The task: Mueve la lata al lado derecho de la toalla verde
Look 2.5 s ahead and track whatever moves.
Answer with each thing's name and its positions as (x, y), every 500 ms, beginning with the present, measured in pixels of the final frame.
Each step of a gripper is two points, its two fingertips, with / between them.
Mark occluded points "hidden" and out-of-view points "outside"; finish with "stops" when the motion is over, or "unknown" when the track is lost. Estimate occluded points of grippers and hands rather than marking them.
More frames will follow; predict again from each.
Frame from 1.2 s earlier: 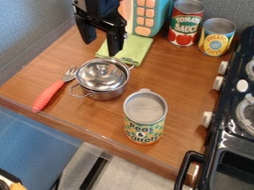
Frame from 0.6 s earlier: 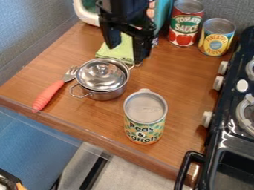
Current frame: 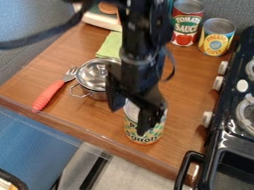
peas and carrots can: (145, 117) (146, 113) (148, 94) (159, 75) (175, 56) (179, 54)
black robot gripper: (115, 109)/(141, 134) (111, 125)/(138, 149) (118, 106)/(146, 123) (132, 87)/(159, 100) (151, 67)/(176, 78) (153, 64)/(177, 76)

